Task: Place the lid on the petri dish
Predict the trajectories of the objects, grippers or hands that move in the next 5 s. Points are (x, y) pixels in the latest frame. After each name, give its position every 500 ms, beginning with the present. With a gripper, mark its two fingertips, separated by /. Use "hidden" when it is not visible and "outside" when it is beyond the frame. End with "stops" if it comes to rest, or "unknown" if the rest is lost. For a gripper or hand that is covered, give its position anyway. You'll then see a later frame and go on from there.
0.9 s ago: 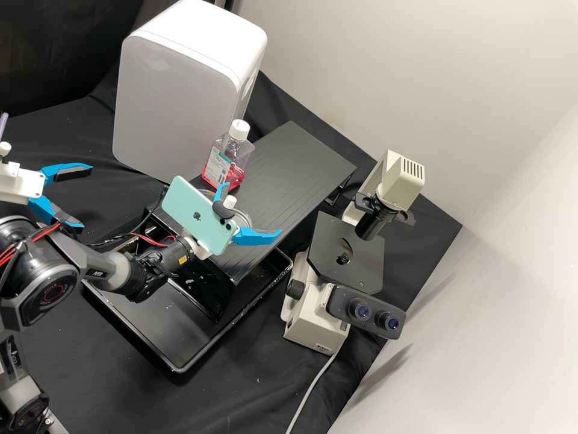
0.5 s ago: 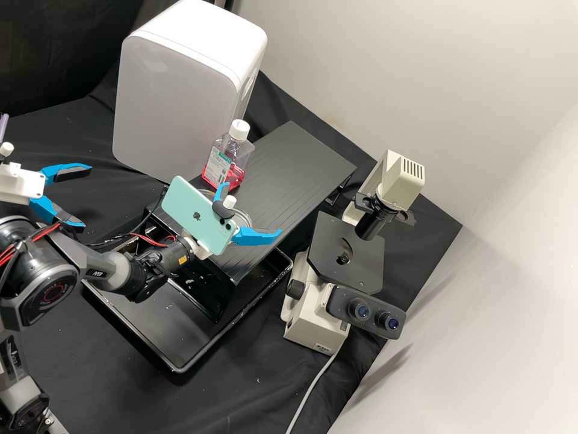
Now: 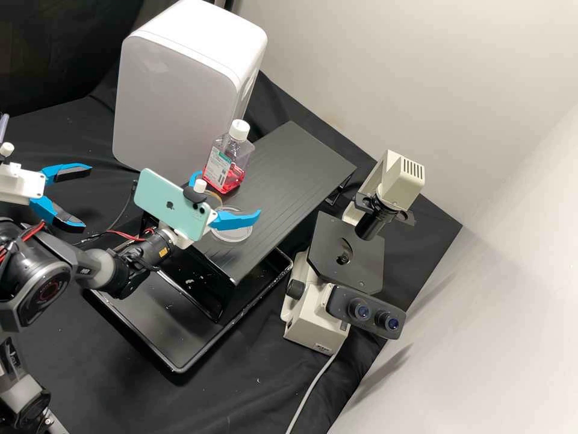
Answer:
robot's right gripper: (257, 215)/(198, 175) (248, 219)/(191, 183) (250, 216)/(193, 180) (239, 197)/(178, 162) (232, 204)/(172, 175) (231, 210)/(172, 180) (226, 213)/(166, 184) (236, 220)/(179, 187) (229, 216)/(170, 184) (228, 216)/(169, 184) (221, 208)/(184, 188)

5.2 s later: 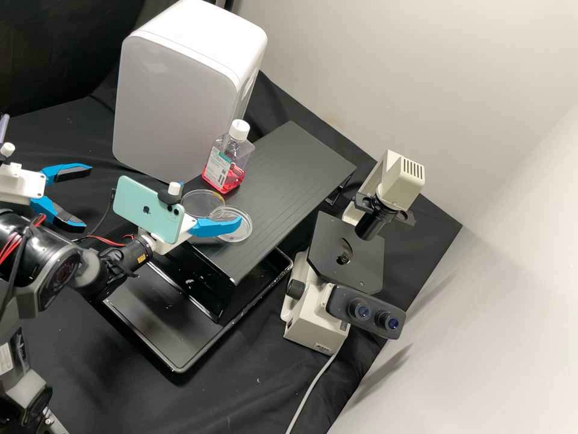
clear petri dish lid: (202, 206) (202, 207) (202, 207) (202, 207) (200, 204) (200, 203) (200, 203) (208, 203) (220, 215) (227, 218) (230, 219)
robot's right gripper: (237, 221)/(180, 187) (228, 216)/(169, 184) (220, 207)/(183, 188) (221, 208)/(184, 188) (222, 209)/(185, 189) (231, 208)/(194, 184) (247, 226)/(214, 197) (250, 230)/(217, 200) (252, 231)/(219, 201) (254, 235)/(222, 205) (258, 247)/(208, 199)

